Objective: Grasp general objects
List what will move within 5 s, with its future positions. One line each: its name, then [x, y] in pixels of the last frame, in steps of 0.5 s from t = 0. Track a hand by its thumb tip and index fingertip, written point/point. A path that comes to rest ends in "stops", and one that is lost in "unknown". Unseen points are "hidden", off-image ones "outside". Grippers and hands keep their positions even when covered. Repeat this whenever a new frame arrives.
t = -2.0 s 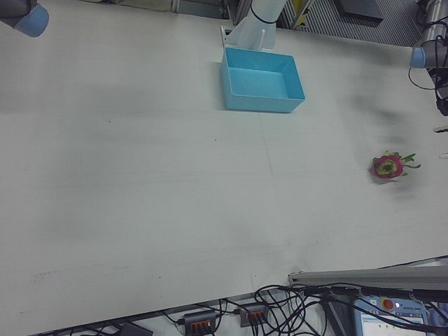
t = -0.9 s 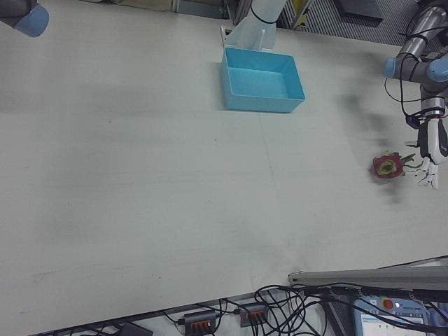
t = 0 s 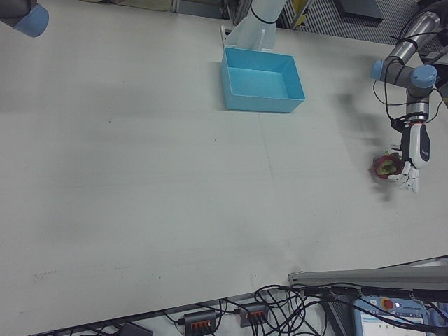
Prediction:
red dragon fruit: [391, 166] [390, 166] [390, 167] [389, 167] [388, 167] [388, 166] [387, 166] [387, 166] [388, 165] [401, 160] [414, 154]
five-fingered robot hand: [391, 147]/[389, 177] [388, 150]/[385, 180] [386, 152]/[383, 182] [386, 154]/[382, 182] [385, 155]/[379, 178] [384, 156]/[376, 175] [384, 156]/[375, 174] [384, 157]/[374, 174] [385, 156]/[376, 173] [399, 149]/[389, 166] [413, 143]/[402, 158]

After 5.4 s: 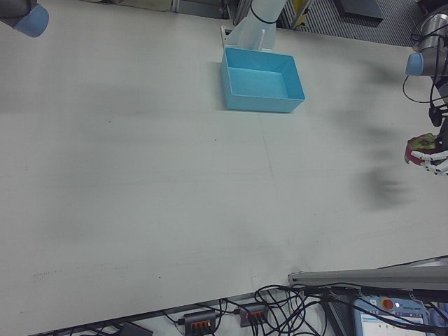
red dragon fruit: [423, 150] [416, 131] [409, 112] [376, 90] [340, 67] [308, 48] [295, 40] [292, 37] [289, 33] [291, 38] [287, 48]
five-fingered robot hand: [423, 139]/[412, 153] [416, 118]/[404, 127] [410, 97]/[397, 102] [379, 74]/[366, 75] [345, 52]/[333, 47] [314, 34]/[303, 26] [302, 27]/[291, 17] [299, 24]/[288, 12] [296, 21]/[285, 8] [297, 25]/[285, 10] [303, 32]/[290, 17]

